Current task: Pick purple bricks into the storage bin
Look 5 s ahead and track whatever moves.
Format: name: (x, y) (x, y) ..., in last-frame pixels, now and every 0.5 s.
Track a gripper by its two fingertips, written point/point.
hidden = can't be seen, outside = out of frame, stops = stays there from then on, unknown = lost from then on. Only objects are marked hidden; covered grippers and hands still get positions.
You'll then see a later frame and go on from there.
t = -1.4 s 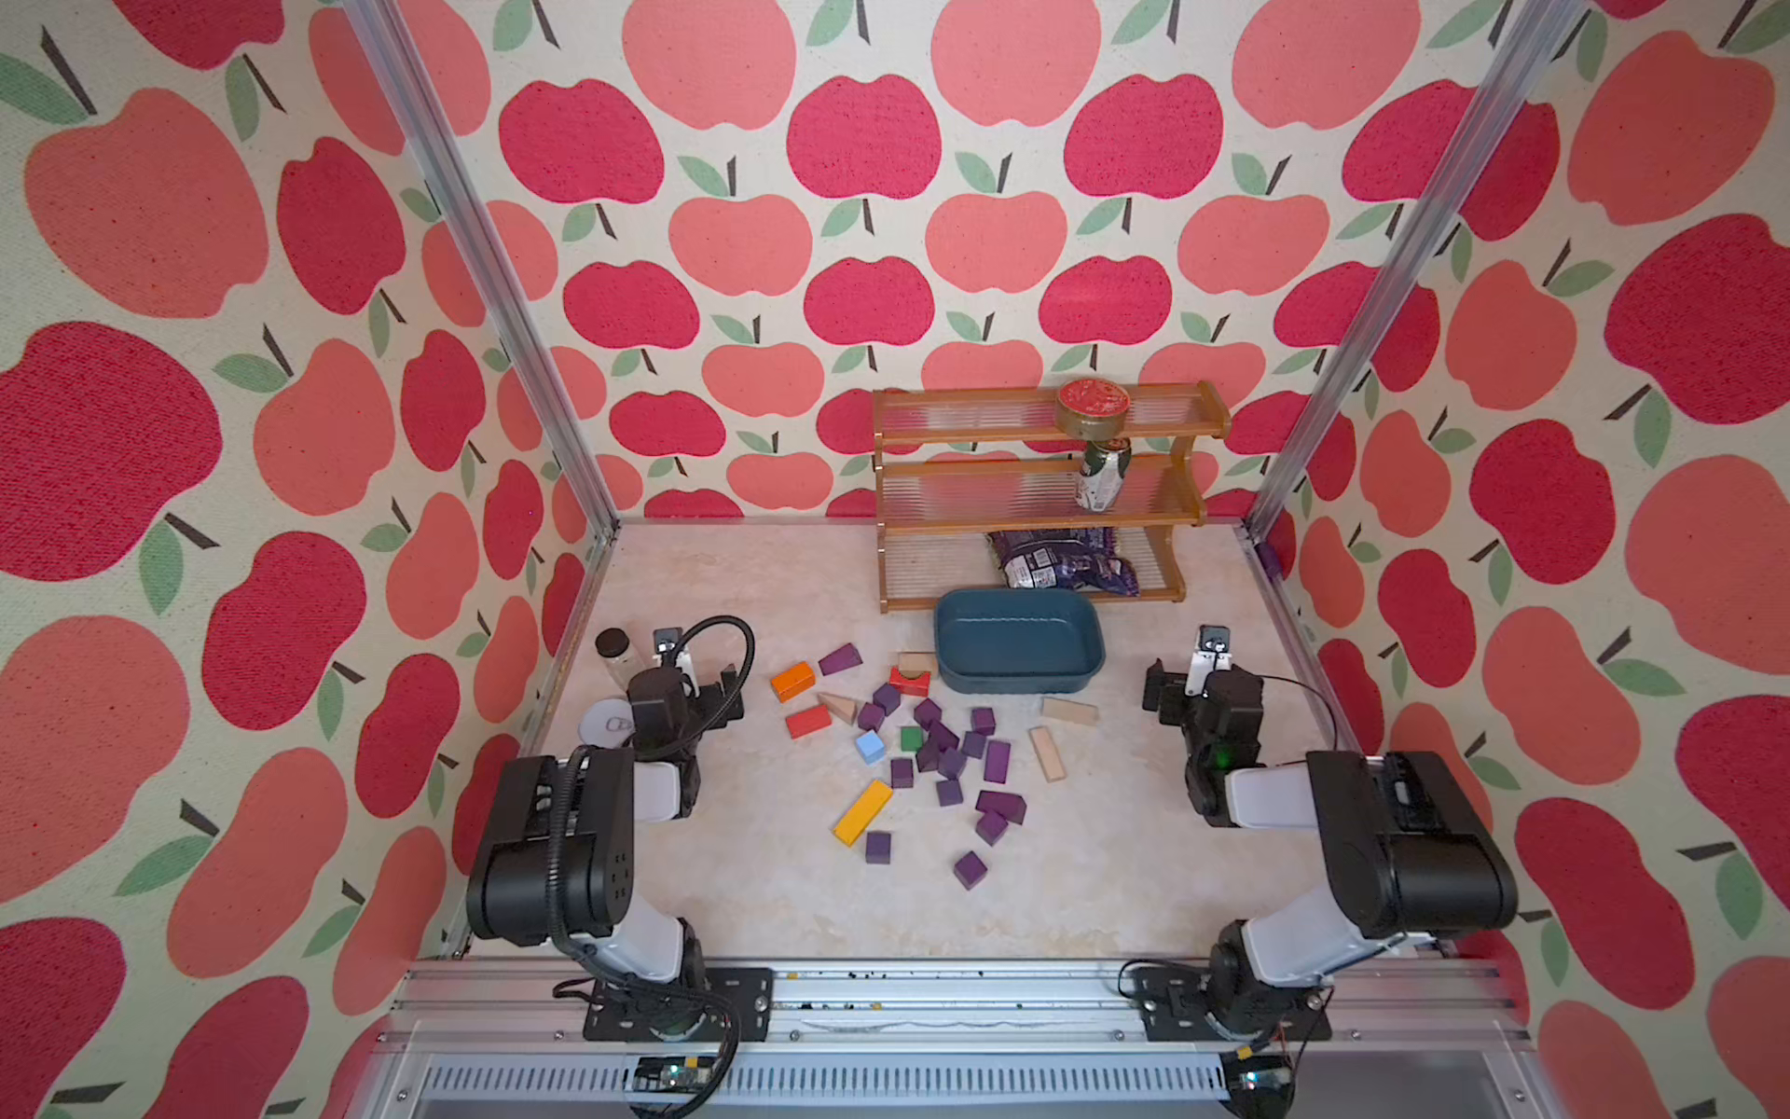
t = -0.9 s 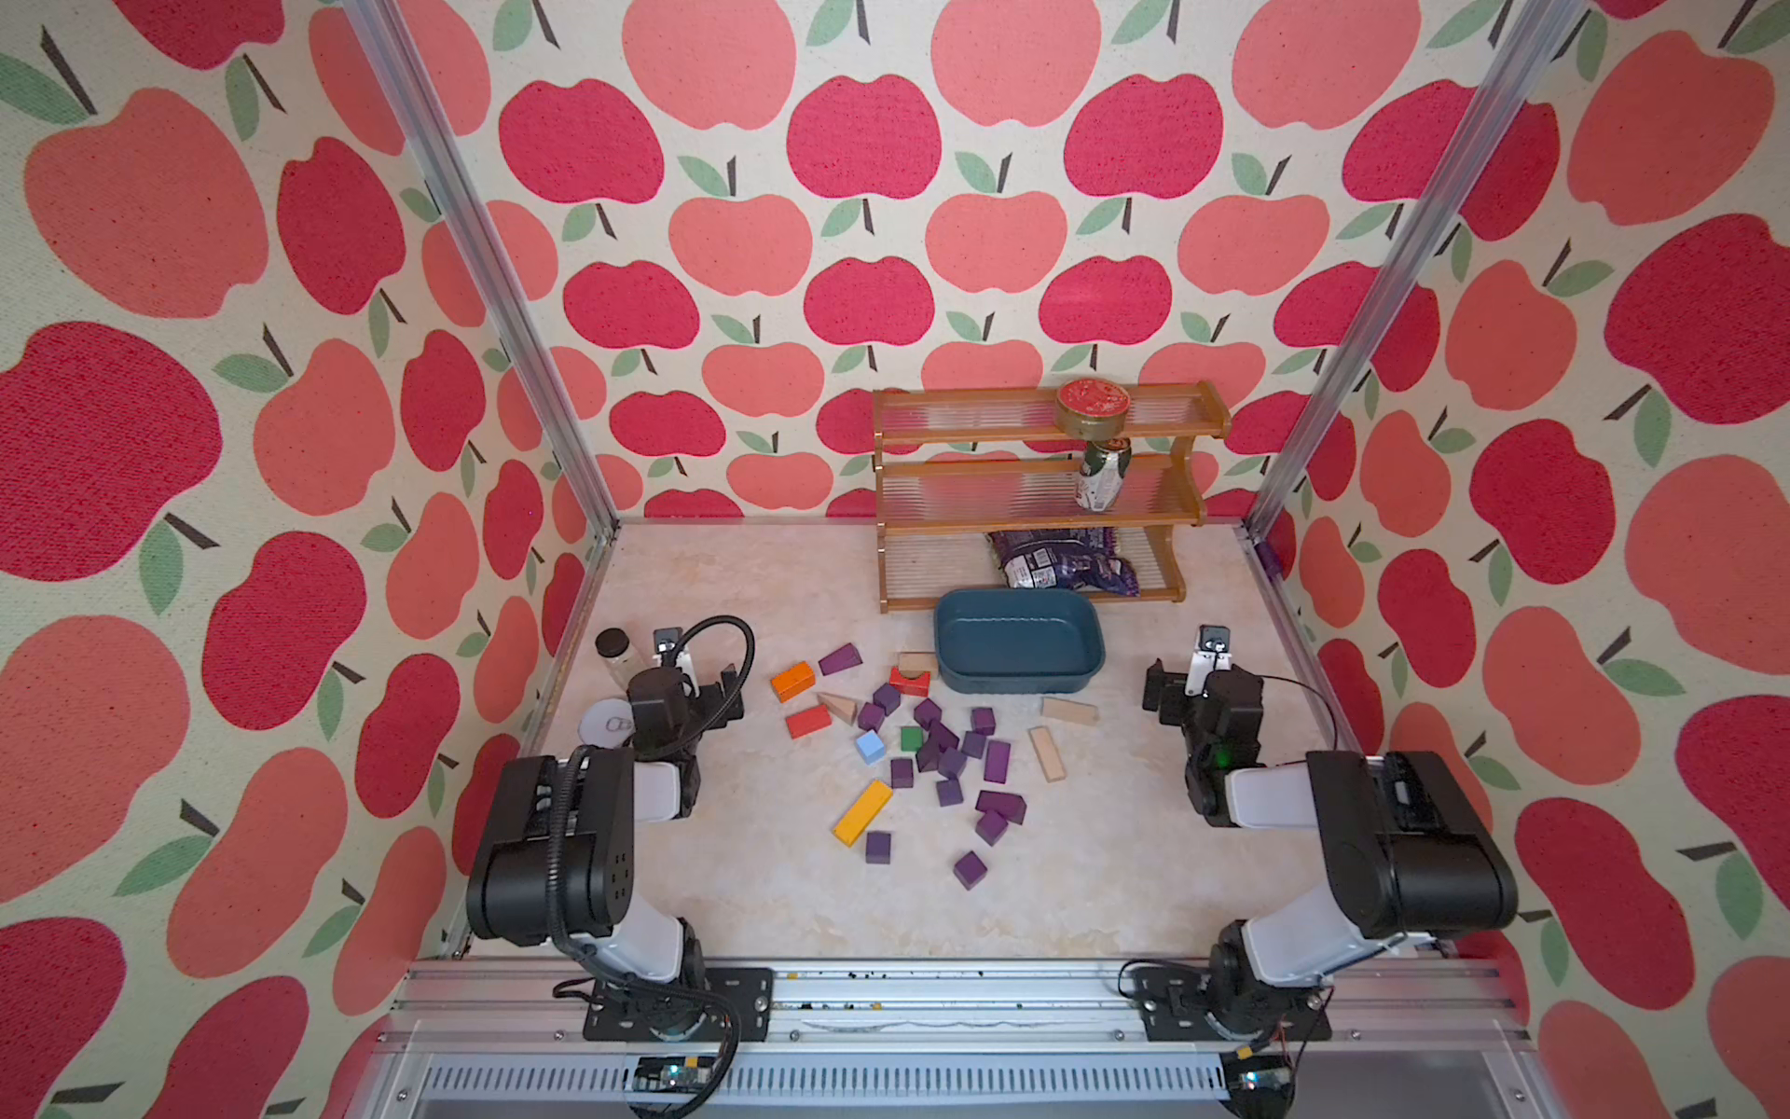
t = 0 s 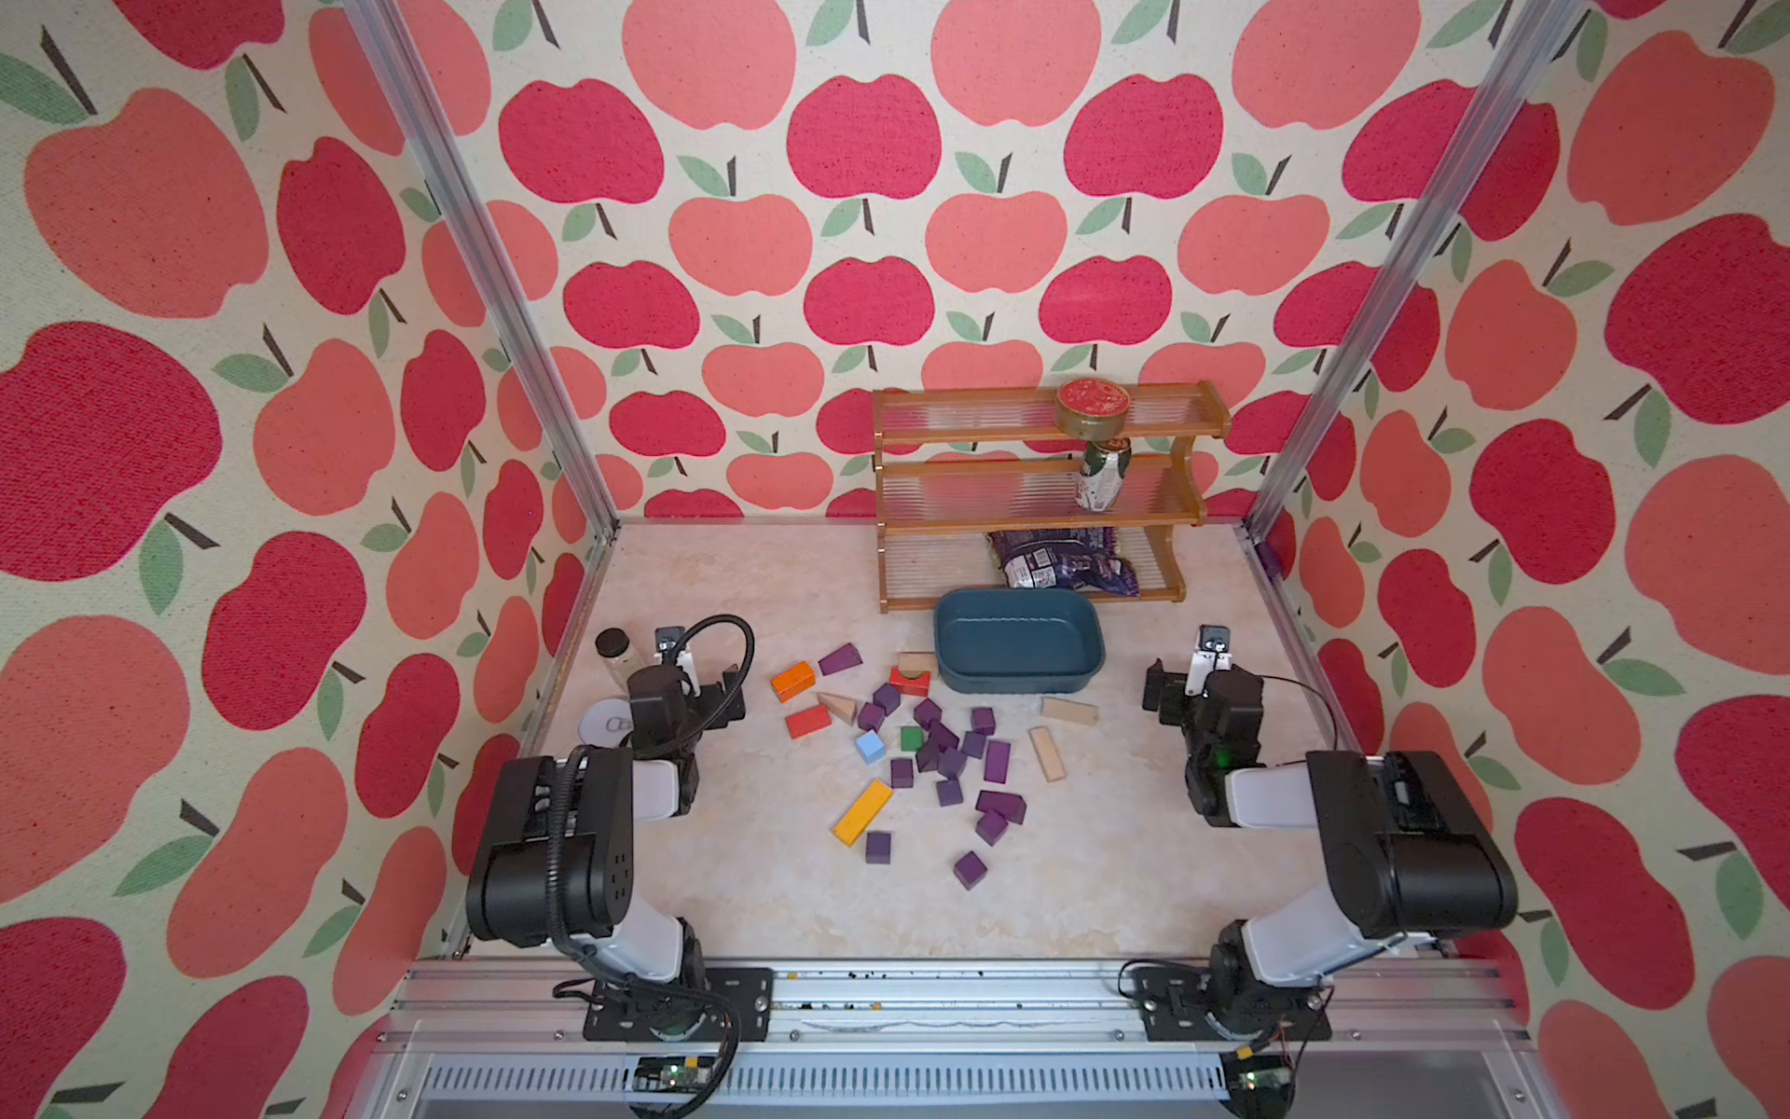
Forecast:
left gripper: (736, 674)/(741, 713) (781, 682)/(781, 723) (826, 689)/(821, 733) (851, 700)/(841, 745) stops
right gripper: (1150, 669)/(1144, 708) (1147, 664)/(1144, 706) (1145, 660)/(1144, 703) (1118, 681)/(1124, 725) (1063, 727)/(1079, 767) (1025, 741)/(1044, 777) (1002, 736)/(1017, 773) (989, 738)/(1002, 776) stops

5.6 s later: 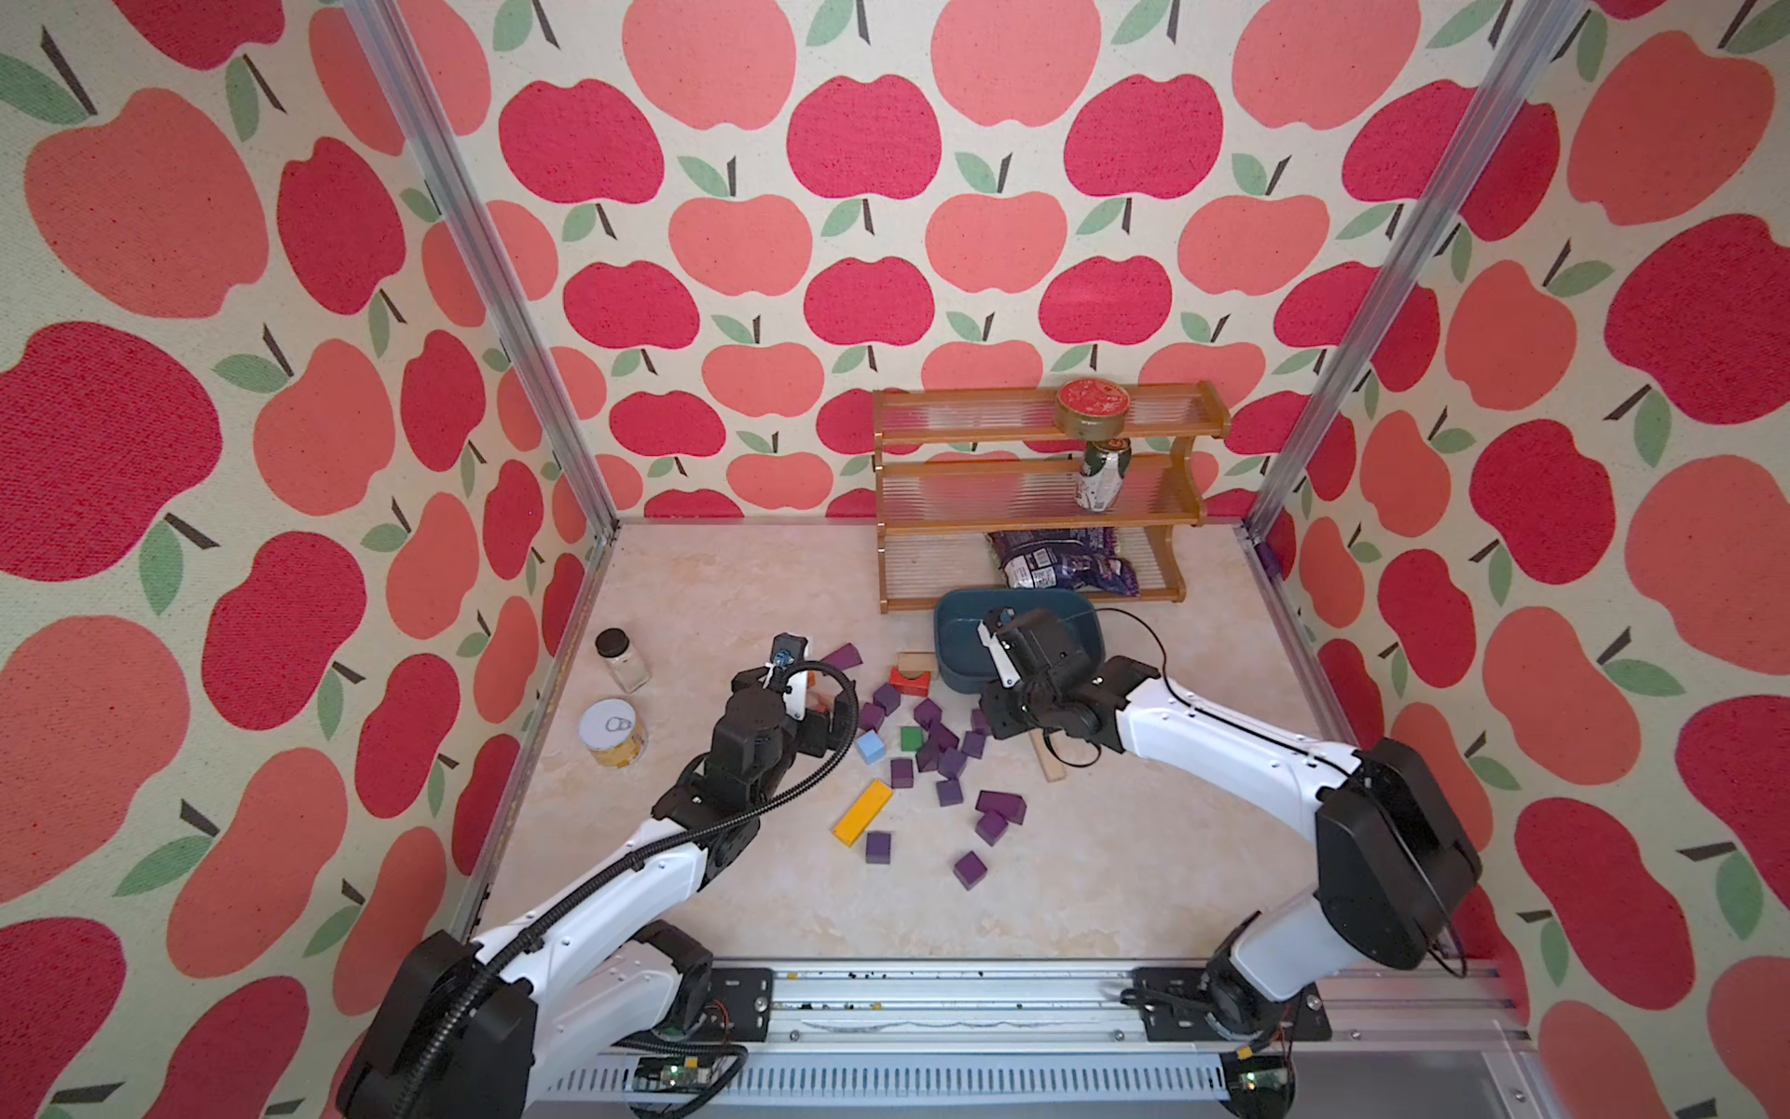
long purple brick: (993, 716) (1007, 624) (1004, 649) stops
right gripper: (987, 699)/(996, 736) (1004, 607)/(1010, 641) (996, 599)/(1004, 638) (1009, 638)/(1020, 680) (1009, 711)/(1024, 753) (996, 734)/(1012, 775) (975, 716)/(988, 755) stops

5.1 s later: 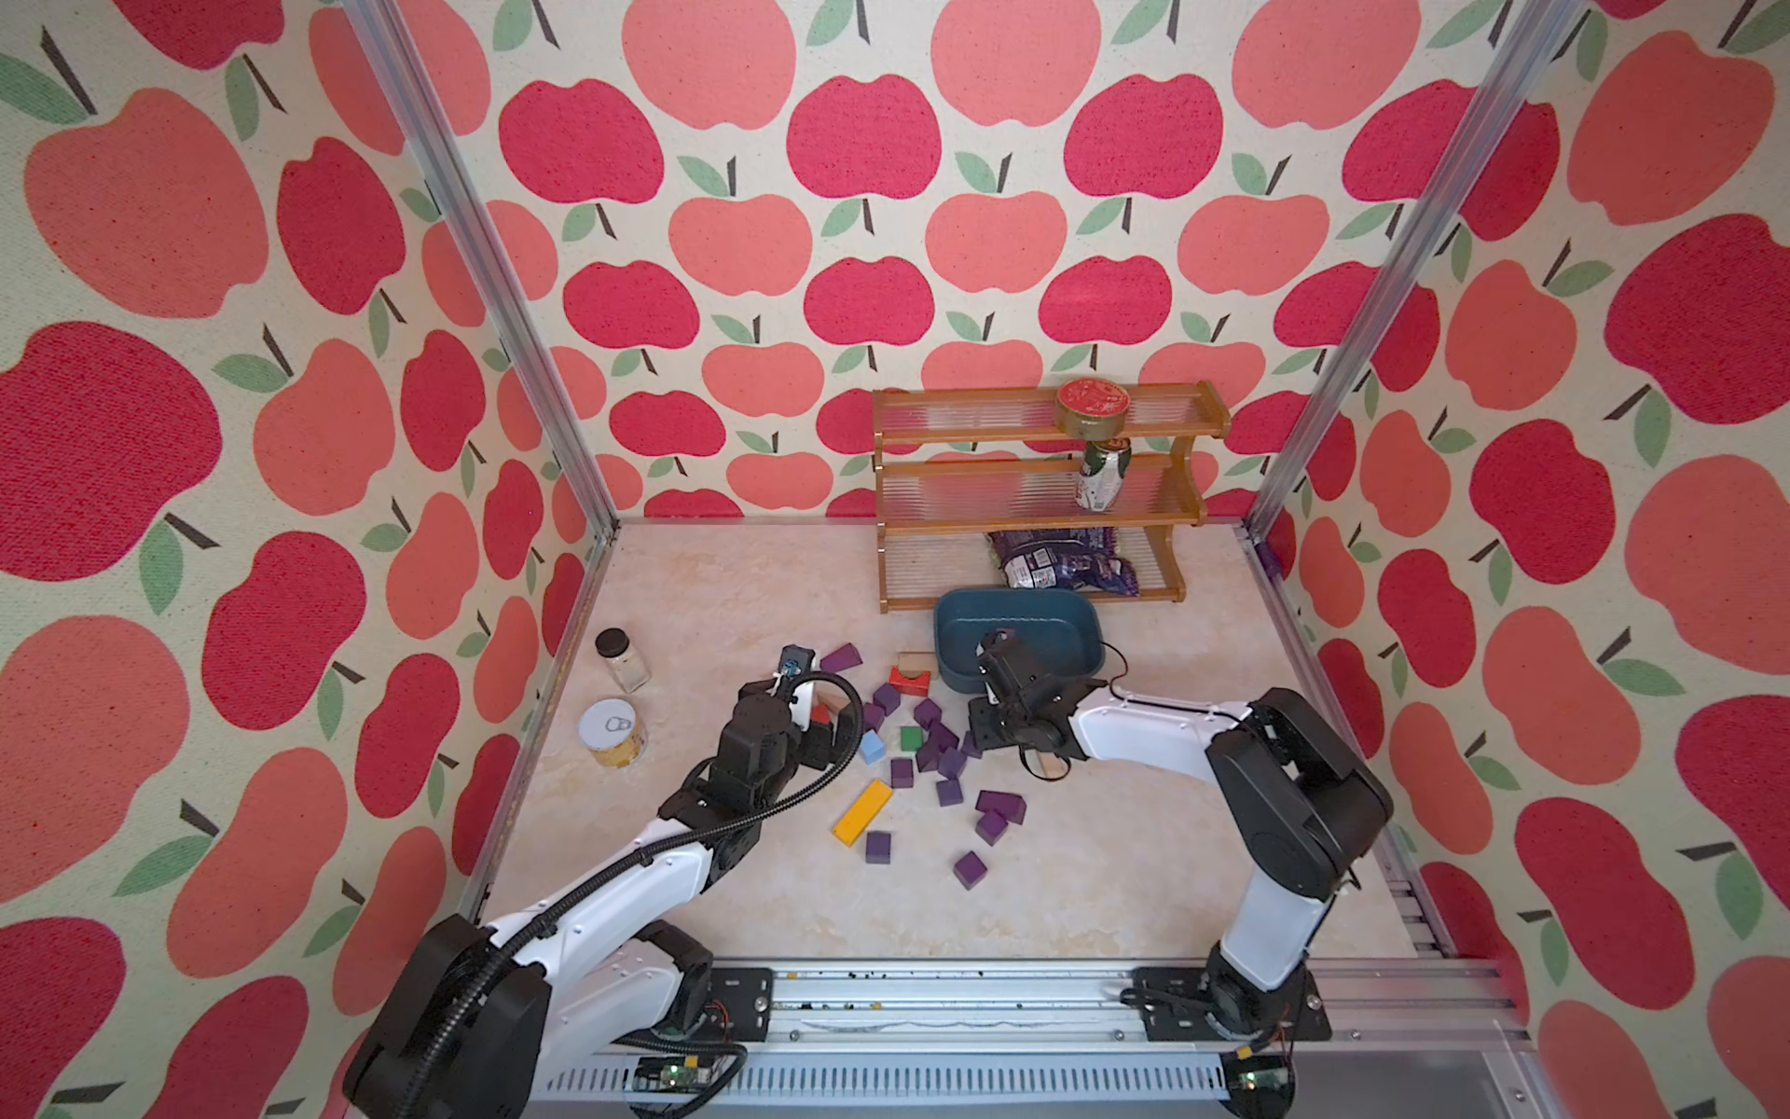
purple cube: (982, 719) (982, 722) (987, 711) (1021, 679) (1051, 654) (1050, 653) (1049, 652) hidden hidden (1049, 652) (1049, 652)
right gripper: (976, 708)/(982, 741) (979, 708)/(984, 739) (984, 697)/(990, 730) (1018, 665)/(1022, 697) (1048, 640)/(1051, 672) (1038, 637)/(1044, 673) (1029, 633)/(1037, 674) (994, 691)/(1011, 731) (970, 737)/(993, 776) (956, 746)/(978, 785) (945, 744)/(967, 783)

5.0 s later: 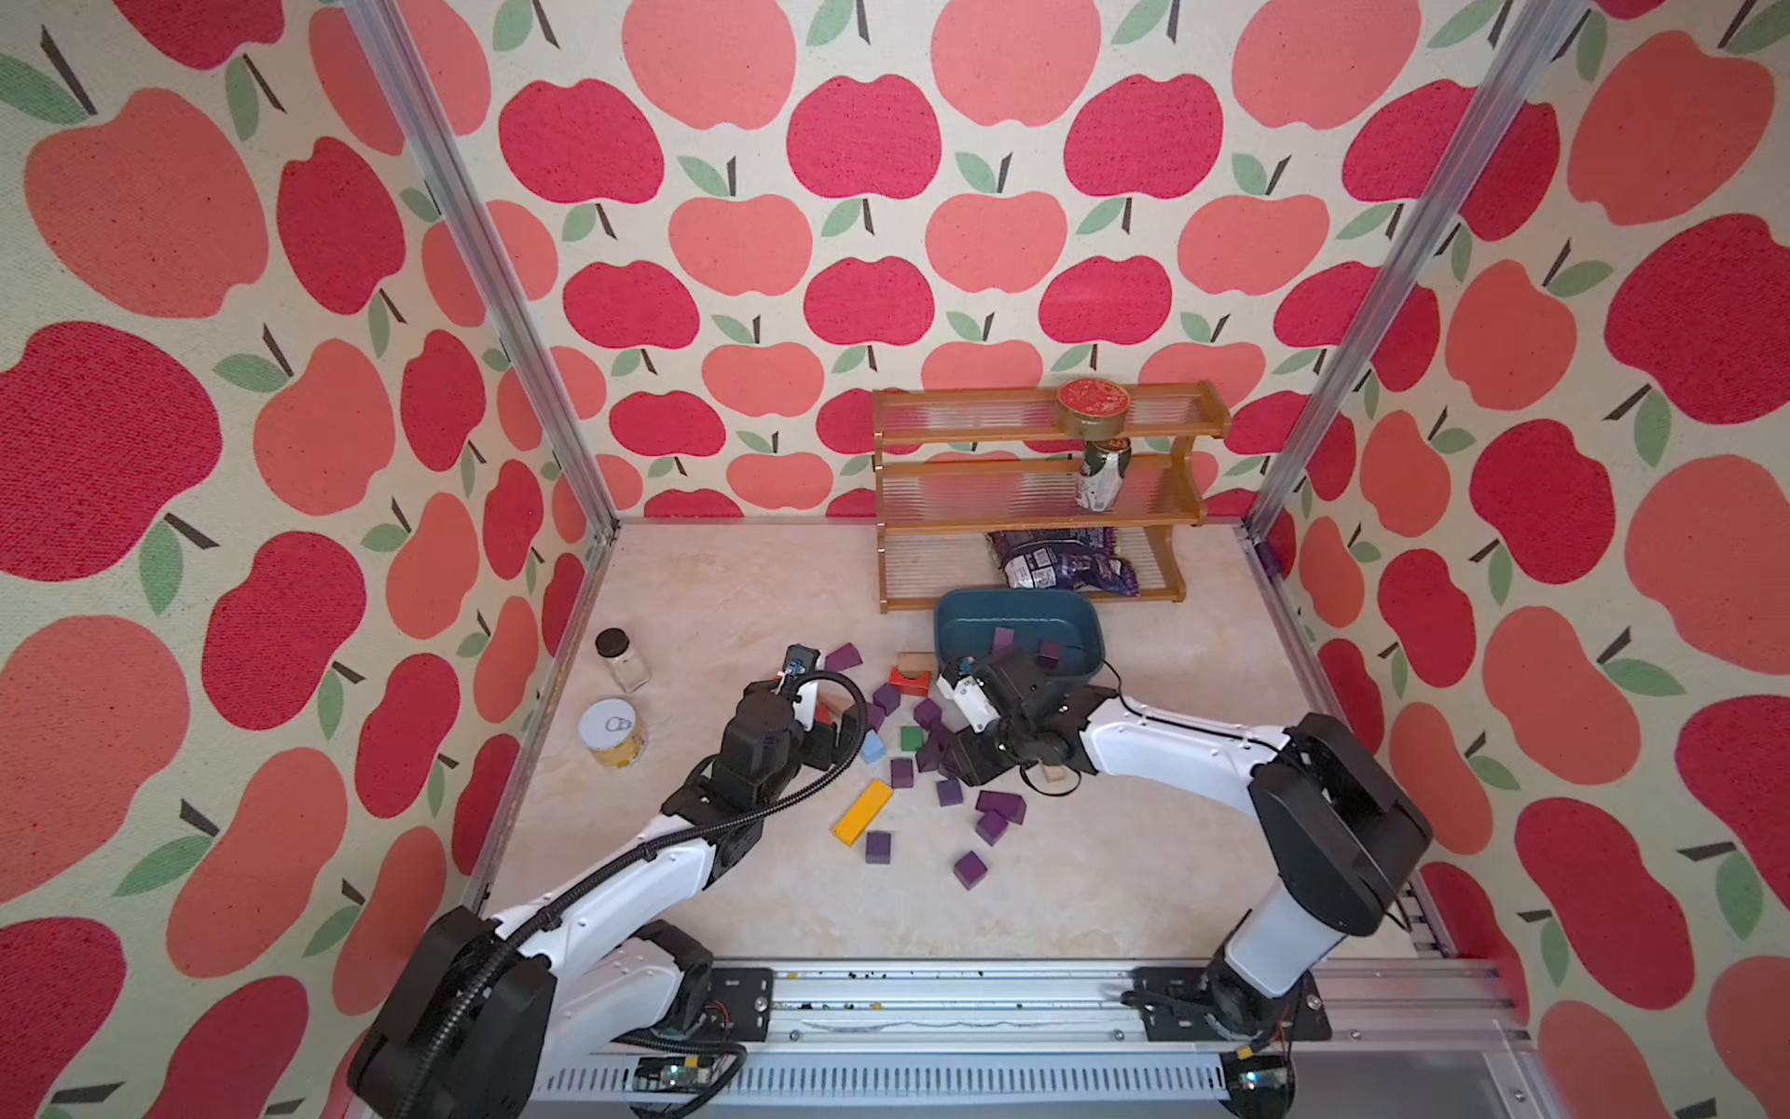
purple cube: (951, 761) (951, 761) (951, 761) (952, 760) (958, 741) (972, 693) (984, 639) (970, 655) stops
right gripper: (945, 744)/(968, 783) (943, 745)/(964, 783) (943, 747)/(962, 779) (943, 749)/(960, 774) (950, 730)/(967, 755) (964, 681)/(980, 707) (980, 619)/(995, 649) (974, 622)/(991, 659) (978, 670)/(999, 707) (981, 718)/(1006, 754) (968, 738)/(998, 773)

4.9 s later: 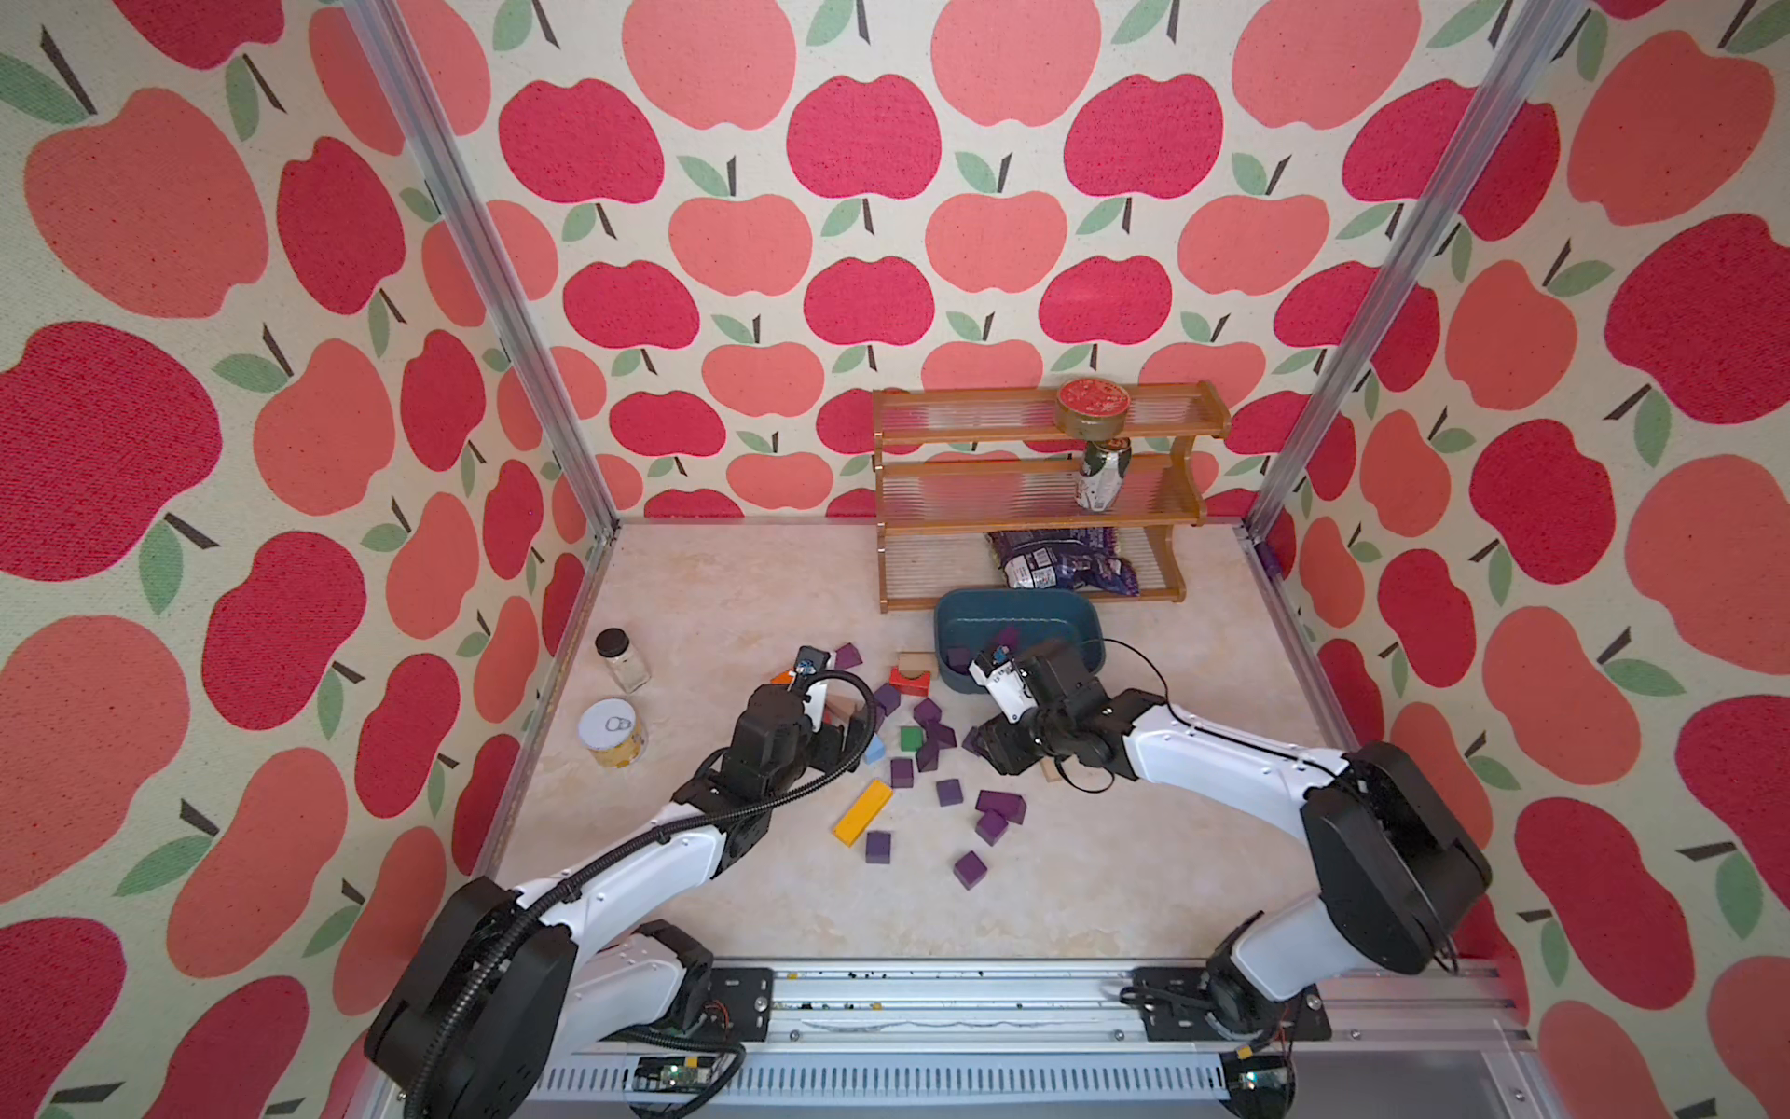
purple cube: (976, 739) (976, 739) (976, 739) (976, 739) (976, 739) (976, 739) (980, 728) (989, 700) (997, 638) hidden hidden
right gripper: (968, 739)/(998, 772) (968, 736)/(996, 774) (968, 735)/(995, 772) (968, 733)/(993, 767) (968, 732)/(991, 762) (968, 731)/(989, 758) (971, 718)/(990, 744) (980, 689)/(997, 717) (989, 627)/(1006, 655) (988, 618)/(1007, 655) (999, 670)/(1022, 709)

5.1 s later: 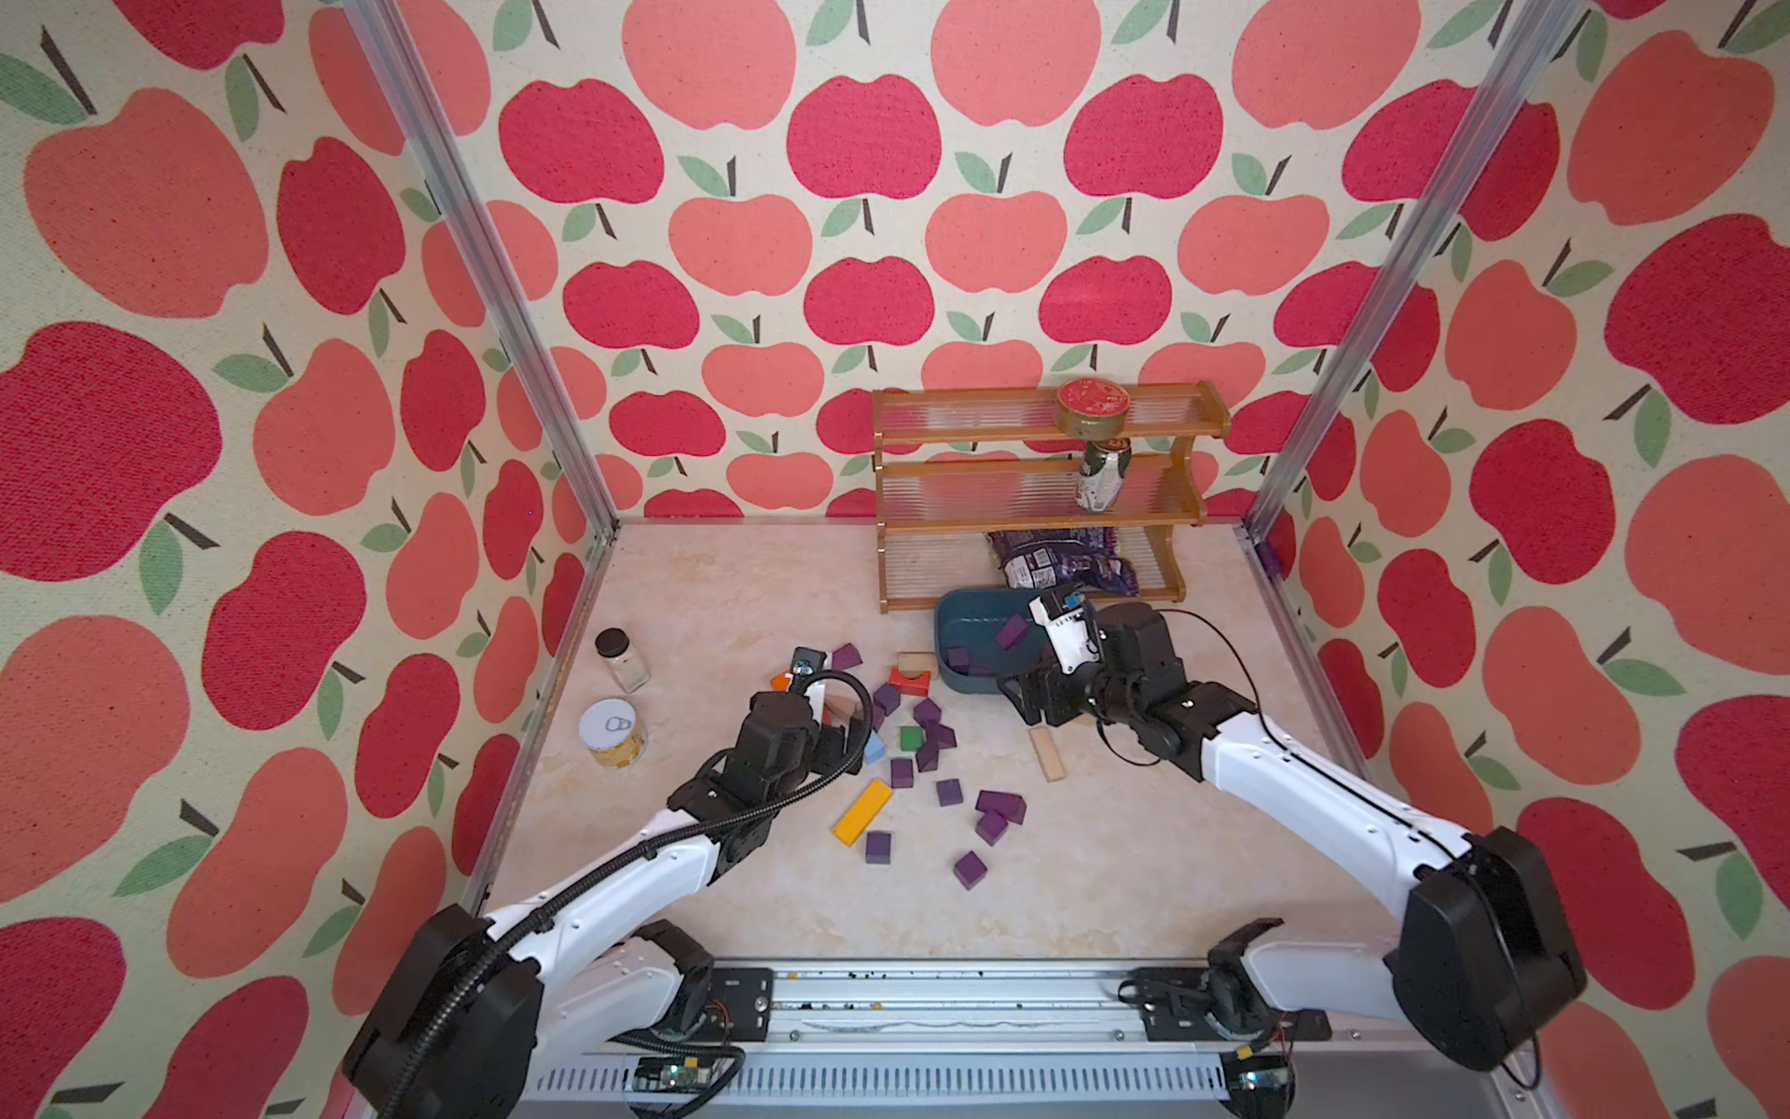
left gripper: (862, 725)/(850, 772) (889, 744)/(881, 786) (915, 772)/(908, 810) (929, 772)/(923, 803) (923, 769)/(917, 800) (919, 766)/(913, 798) (915, 764)/(909, 794) (906, 761)/(906, 786) (911, 744)/(911, 769) (924, 699)/(924, 724) (934, 669)/(934, 694)
right gripper: (1001, 683)/(1026, 722) (1015, 725)/(1046, 769) (1021, 728)/(1057, 782) stops

